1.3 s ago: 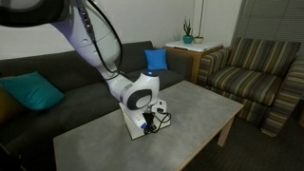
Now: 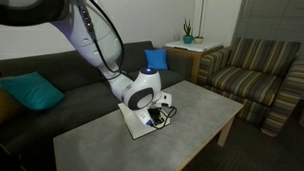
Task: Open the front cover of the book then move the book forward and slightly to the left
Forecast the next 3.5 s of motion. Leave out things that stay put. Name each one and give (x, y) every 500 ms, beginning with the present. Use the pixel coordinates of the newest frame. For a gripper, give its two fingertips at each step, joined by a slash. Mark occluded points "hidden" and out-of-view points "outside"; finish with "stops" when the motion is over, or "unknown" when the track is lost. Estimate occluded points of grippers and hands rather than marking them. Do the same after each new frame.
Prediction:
gripper: (157, 124)/(157, 124) (156, 121)/(155, 121) (153, 119)/(153, 118) (156, 123)/(156, 123) (159, 125)/(159, 125) (159, 123)/(159, 123) (154, 119)/(153, 119) (153, 118)/(143, 118)

